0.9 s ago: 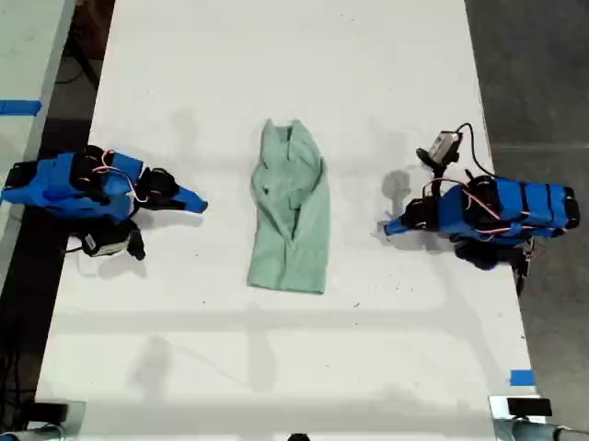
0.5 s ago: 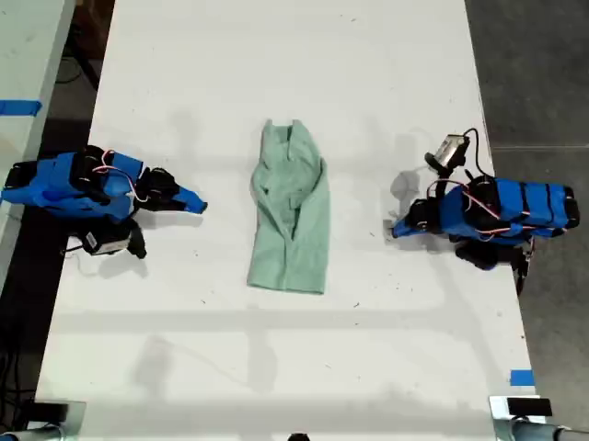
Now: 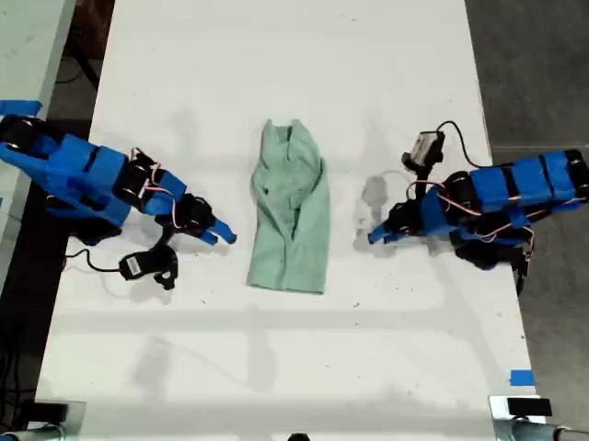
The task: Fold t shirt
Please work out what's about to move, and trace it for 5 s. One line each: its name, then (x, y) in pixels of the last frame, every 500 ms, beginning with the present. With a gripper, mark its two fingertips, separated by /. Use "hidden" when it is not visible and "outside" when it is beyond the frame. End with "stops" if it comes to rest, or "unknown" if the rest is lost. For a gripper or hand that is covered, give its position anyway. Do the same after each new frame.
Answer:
green t-shirt: (290, 212) (293, 213) (290, 212) (292, 199) (294, 185) (295, 177) stops
robot's left gripper: (225, 244)/(234, 243) (260, 272)/(273, 274) (266, 274)/(266, 274) (268, 258)/(268, 258) (250, 133)/(261, 130) (221, 87)/(226, 85) (183, 177)/(183, 177) (204, 218)/(204, 218) stops
robot's right gripper: (377, 237)/(386, 239) (335, 257)/(348, 256) (317, 266)/(321, 266) (314, 248)/(316, 248) (338, 141)/(354, 144) (387, 124)/(407, 129) (389, 220)/(389, 221) (393, 232)/(394, 232) stops

